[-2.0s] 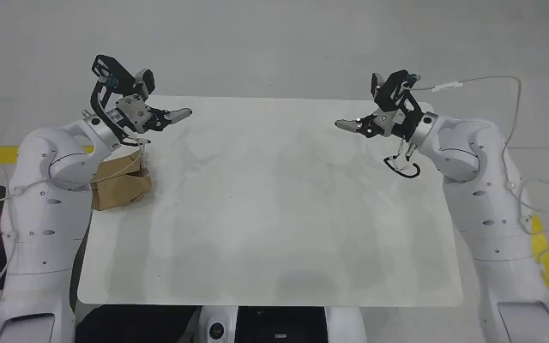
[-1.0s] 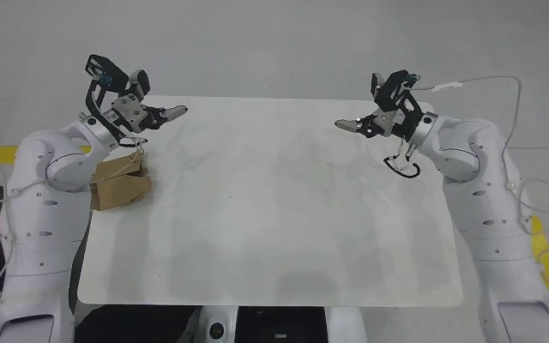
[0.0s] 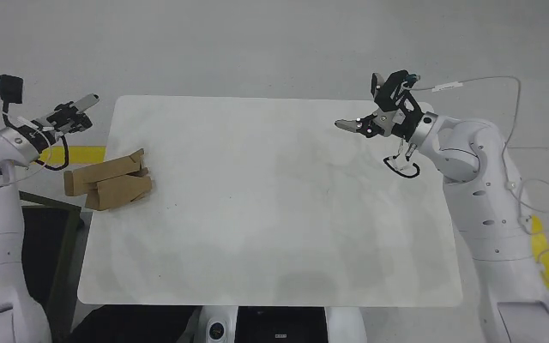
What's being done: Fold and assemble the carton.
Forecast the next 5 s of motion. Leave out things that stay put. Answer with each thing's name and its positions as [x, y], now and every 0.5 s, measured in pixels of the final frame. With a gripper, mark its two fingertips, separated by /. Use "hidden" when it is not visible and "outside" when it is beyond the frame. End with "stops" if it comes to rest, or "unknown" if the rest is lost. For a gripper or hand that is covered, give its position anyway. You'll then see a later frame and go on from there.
brown cardboard carton: [112, 180] [112, 180] [112, 180] [112, 180] [114, 177] [119, 163] [128, 141] [181, 125] [227, 152] [251, 173] [259, 186]
robot's left gripper: [85, 116]/[96, 96] [40, 140]/[49, 110] [47, 177]/[55, 146] [71, 202]/[77, 172] [76, 190]/[76, 170] [74, 159]/[74, 159] [83, 124]/[83, 124] [142, 95]/[142, 95] [202, 117]/[202, 117] [240, 142]/[240, 143] [241, 143]/[241, 143]

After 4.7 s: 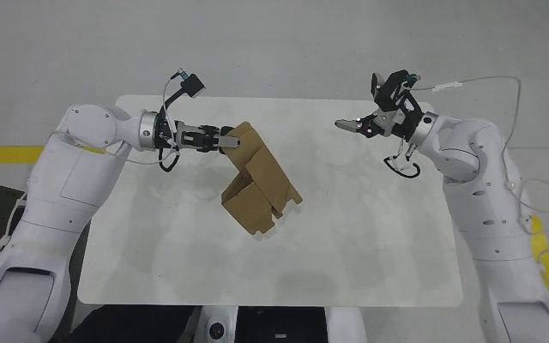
brown cardboard carton: [258, 179] [260, 191] [262, 200] [271, 198] [280, 197] [282, 198] [282, 182] [285, 164] [288, 150] [292, 137] [286, 161]
robot's left gripper: [241, 143]/[241, 143] [241, 143]/[241, 143] [257, 163]/[257, 163] [271, 155]/[271, 155] [276, 158]/[276, 158] [277, 160]/[277, 161] [262, 136]/[266, 152] [261, 148]/[264, 169] [270, 158]/[273, 175] [274, 161]/[274, 161] [263, 181]/[263, 181]
robot's right gripper: [335, 126]/[367, 80] [334, 130]/[365, 86] [318, 160]/[327, 129] [299, 183]/[299, 159] [289, 195]/[287, 172] [281, 190]/[281, 190] [282, 176]/[282, 176] [296, 138]/[296, 138] [298, 130]/[298, 130] [297, 130]/[297, 130] [320, 145]/[313, 141]

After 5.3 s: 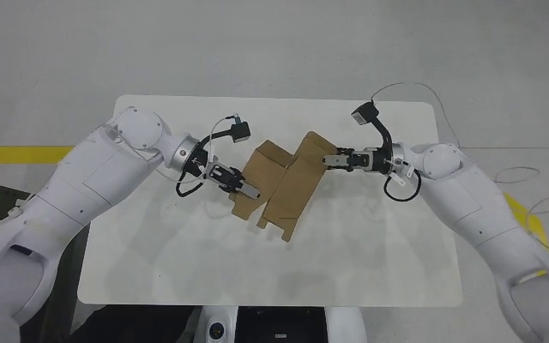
brown cardboard carton: [282, 184] [283, 196] [287, 181] [291, 165] [298, 146] [298, 142] [295, 146] [292, 149] [291, 149] stops
robot's left gripper: [260, 197]/[261, 197] [259, 208]/[259, 208] [257, 207]/[257, 207] [251, 172]/[251, 169] [252, 161]/[246, 155] [254, 166]/[247, 159] [251, 158]/[241, 152] [251, 152]/[243, 143] [253, 151]/[246, 139] [254, 152]/[253, 146] [255, 149]/[254, 149]
robot's right gripper: [325, 161]/[318, 157] [316, 180]/[309, 178] [305, 180]/[305, 180] [318, 152]/[318, 152] [320, 141]/[320, 141] [322, 137]/[322, 137] [318, 141]/[318, 141] [315, 143]/[315, 143] [313, 143]/[313, 143] stops

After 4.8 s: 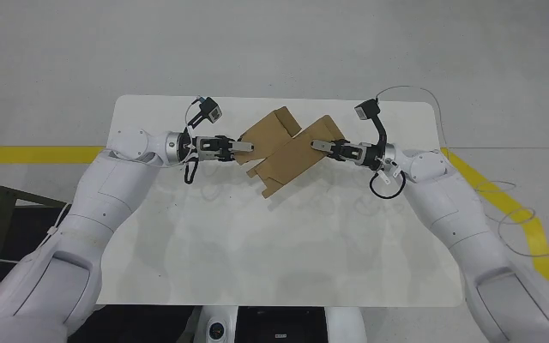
brown cardboard carton: [288, 150] [286, 148] [271, 159] [271, 169] [275, 175] [278, 179] [284, 181] [288, 179] [290, 177] stops
robot's left gripper: [255, 151]/[254, 147] [256, 148]/[256, 148] [256, 157]/[256, 157] [260, 168]/[260, 168] [263, 178]/[263, 178] [264, 179]/[264, 179] [263, 183]/[263, 183] [264, 184]/[264, 185] [264, 180]/[266, 181] [264, 181]/[259, 180] [269, 181]/[264, 181]
robot's right gripper: [311, 143]/[311, 143] [316, 142]/[315, 141] [336, 149]/[331, 142] [305, 169]/[299, 161] [298, 169]/[296, 163] [287, 173]/[286, 168] [281, 178]/[280, 175] [278, 179]/[278, 178] [280, 174]/[280, 174] [279, 171]/[279, 171] [274, 173]/[274, 173]

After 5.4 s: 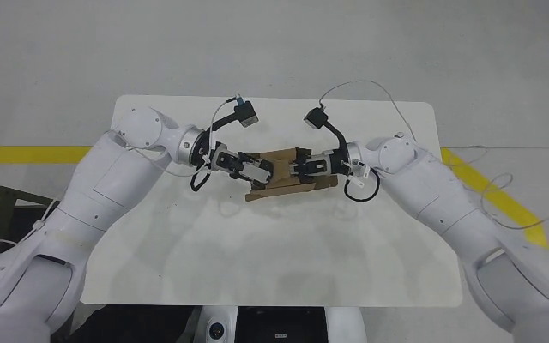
brown cardboard carton: [287, 173] [300, 162] [294, 168] [288, 175] [282, 183] [274, 190] [280, 174] [292, 158] [293, 146] [288, 144] [295, 156]
robot's left gripper: [271, 177]/[268, 178] [262, 163]/[257, 163] [260, 162]/[253, 161] [256, 156]/[249, 155] [256, 153]/[248, 152] [261, 160]/[256, 159] [254, 152]/[250, 151] [260, 165]/[256, 165] [266, 172]/[262, 173] [268, 173]/[265, 174] [248, 160]/[245, 158]
robot's right gripper: [274, 171]/[274, 171] [289, 159]/[289, 159] [282, 175]/[282, 175] [279, 178]/[278, 178] [270, 190]/[270, 190] [263, 193]/[263, 193] [271, 176]/[271, 176] [283, 156]/[283, 156] [286, 144]/[285, 144] [278, 148]/[277, 148] [291, 154]/[291, 154]

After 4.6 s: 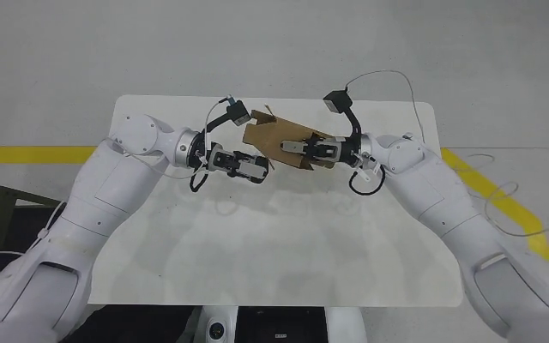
brown cardboard carton: [287, 143] [297, 159] [299, 170] [291, 173] [284, 175] [278, 176] [275, 176] [275, 174] [275, 172] [275, 170] [278, 167]
robot's left gripper: [268, 173]/[265, 174] [242, 157]/[239, 155] [225, 162]/[236, 163] [232, 163]/[248, 166] [239, 163]/[253, 169] [243, 161]/[256, 167] [244, 160]/[257, 166] [237, 165]/[252, 170] [240, 166]/[254, 172] [242, 169]/[256, 176] [244, 173]/[258, 180]
robot's right gripper: [281, 145]/[281, 145] [293, 158]/[293, 158] [294, 172]/[294, 172] [286, 175]/[286, 175] [278, 177]/[277, 177] [271, 180]/[271, 180] [269, 180]/[269, 180] [279, 163]/[279, 163] [280, 163]/[280, 162] [268, 173]/[267, 173] [267, 171]/[267, 171]

